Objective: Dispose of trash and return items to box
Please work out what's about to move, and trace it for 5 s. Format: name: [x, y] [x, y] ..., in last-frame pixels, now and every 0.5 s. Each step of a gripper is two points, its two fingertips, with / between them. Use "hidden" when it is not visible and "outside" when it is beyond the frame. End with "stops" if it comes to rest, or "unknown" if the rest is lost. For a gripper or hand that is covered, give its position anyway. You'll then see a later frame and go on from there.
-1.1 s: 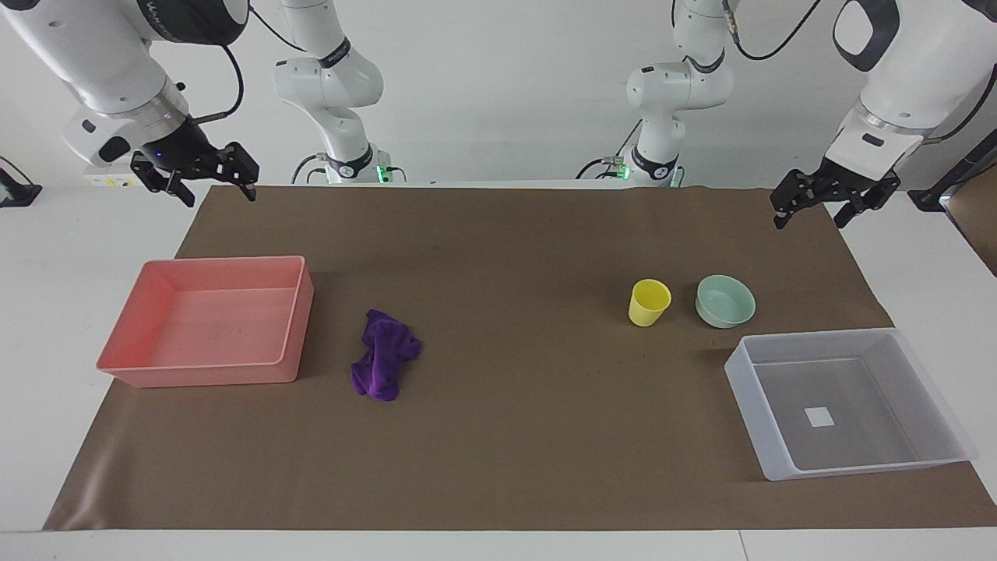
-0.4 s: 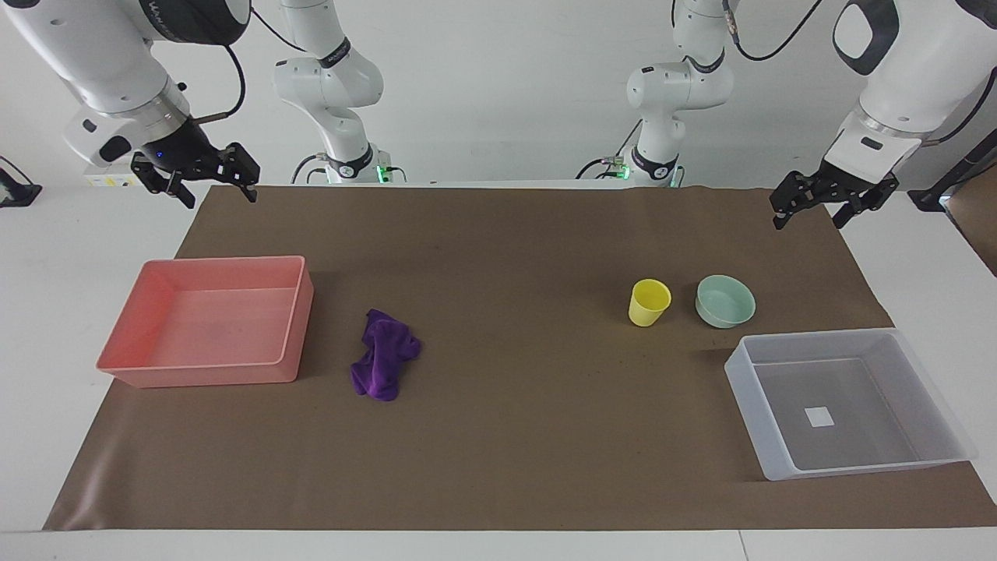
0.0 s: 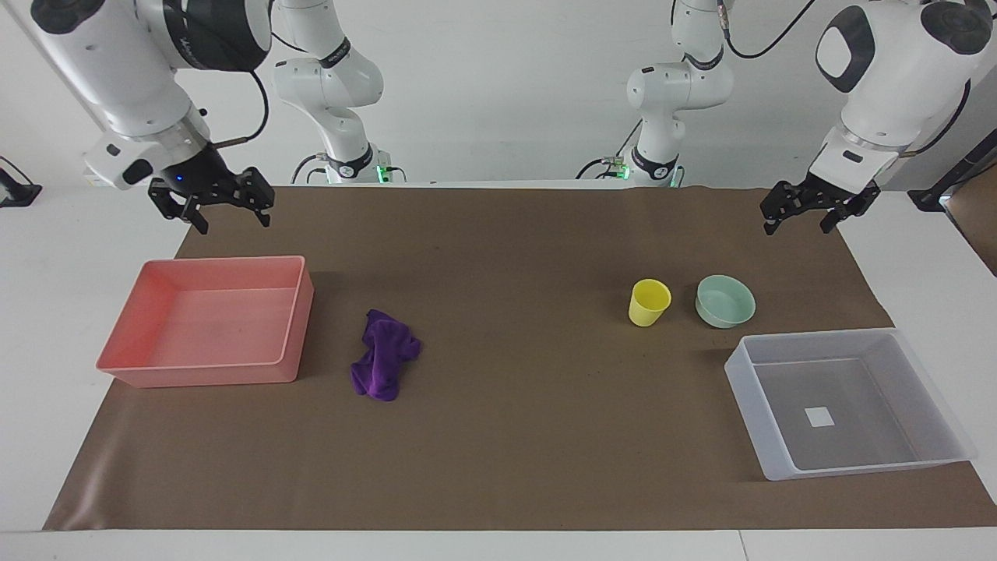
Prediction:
purple cloth: [383, 354] [383, 354] [383, 354] [383, 358] [364, 342] [285, 274] [227, 279] [237, 304] [246, 321] stops
pale green bowl: [724, 301] [724, 301] [724, 301] [716, 298] [749, 261] [827, 344] [811, 400] [804, 407] stops
robot's left gripper: [773, 230]/[825, 228] [754, 264]/[797, 258] [722, 297]/[752, 291] [734, 300]/[737, 299] [772, 255]/[774, 255] [850, 333]/[851, 333] [825, 400]/[829, 398] [796, 327]/[834, 317] [669, 298]/[708, 290] [655, 300]/[678, 295] [670, 302]/[671, 301]
robot's right gripper: [208, 229]/[265, 223] [316, 313]/[367, 305] [349, 351]/[392, 346] [370, 353]/[377, 352] [353, 330]/[357, 330] [270, 254]/[274, 254] [196, 260]/[199, 260] [222, 289]/[228, 289] [208, 294]/[243, 290] [246, 287]/[297, 281] [230, 233]/[286, 226]

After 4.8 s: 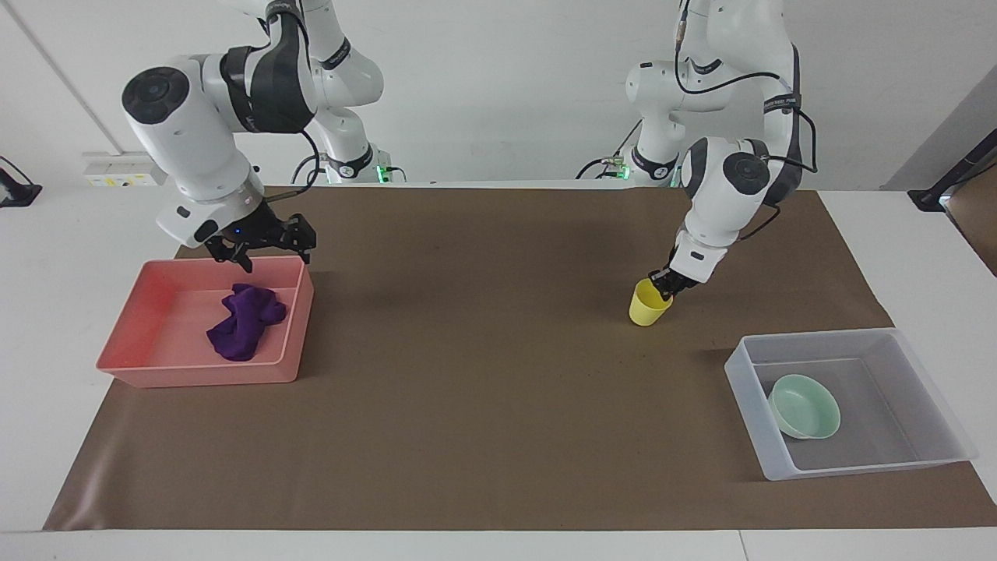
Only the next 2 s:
yellow cup: [650, 302] [689, 305] [794, 367] [806, 391] [802, 394]
robot's left gripper: [664, 300]/[669, 299] [708, 297]/[709, 297] [848, 352]/[849, 351] [810, 380]/[821, 373] [812, 298]/[850, 282]
robot's right gripper: [250, 267]/[303, 260] [216, 194]/[273, 188] [214, 178]/[270, 173] stops

